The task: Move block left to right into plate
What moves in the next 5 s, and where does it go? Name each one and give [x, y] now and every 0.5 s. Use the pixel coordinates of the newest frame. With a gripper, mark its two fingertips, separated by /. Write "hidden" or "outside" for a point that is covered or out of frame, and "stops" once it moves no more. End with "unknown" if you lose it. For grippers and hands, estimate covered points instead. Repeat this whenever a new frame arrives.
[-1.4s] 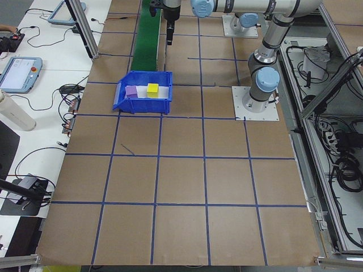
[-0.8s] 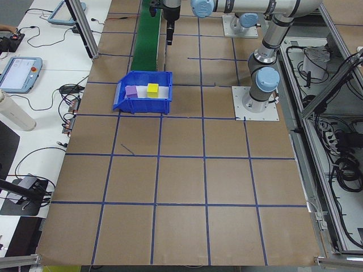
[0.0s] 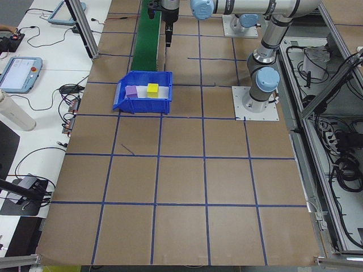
purple block: [132, 92] [132, 92] [132, 92] [132, 92] [132, 92] [131, 91] [129, 87] [129, 82] [133, 74] [137, 65] [140, 59]
right gripper: [168, 46]/[168, 39] [152, 59]/[158, 52] [135, 72]/[148, 64] [123, 83]/[140, 76] [123, 90]/[140, 86] [123, 91]/[138, 88] [121, 86]/[136, 85] [122, 80]/[136, 79] [126, 71]/[141, 71] [130, 62]/[145, 63] [133, 59]/[149, 60]

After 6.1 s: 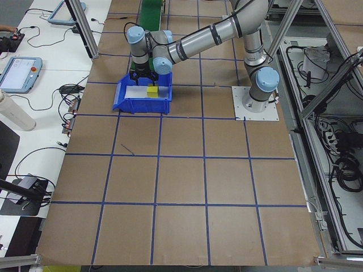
yellow block: [153, 91] [153, 91] [148, 88] [143, 85] [139, 83] [134, 63] [137, 58] [144, 59] [146, 56] [146, 52] [147, 48]
right gripper: [136, 84]/[154, 84] [142, 90]/[159, 89] [139, 87]/[155, 87] [136, 84]/[151, 84] [132, 80]/[146, 81] [127, 60]/[141, 61] [130, 54]/[145, 56] [135, 55]/[152, 56] [143, 52]/[160, 51] [152, 48]/[167, 44] [161, 43]/[175, 36]
left gripper: outside outside outside outside [145, 19]/[149, 14] outside outside outside outside outside [152, 8]/[153, 3]

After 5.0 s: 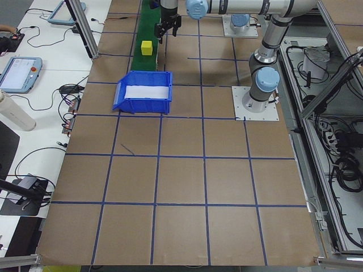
yellow block: [147, 48] [147, 45] [147, 41] [148, 38] [148, 35] [149, 32] [149, 29] [150, 26] [150, 23] [151, 18] [151, 11]
left gripper: [152, 8]/[153, 3] [152, 10]/[153, 4] [152, 12]/[152, 6] [152, 12]/[152, 6] [152, 12]/[152, 6] [152, 12]/[153, 6] [152, 12]/[153, 6] [152, 12]/[153, 7] [151, 17]/[152, 11] [151, 17]/[152, 11] [151, 14]/[152, 7]

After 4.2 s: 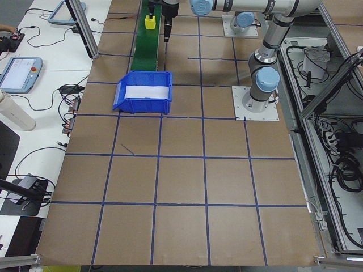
yellow block: [150, 22] [151, 16] [151, 9] hidden hidden hidden hidden hidden hidden hidden hidden
left gripper: [151, 19]/[151, 13] [151, 16]/[152, 9] [151, 13]/[152, 6] stops

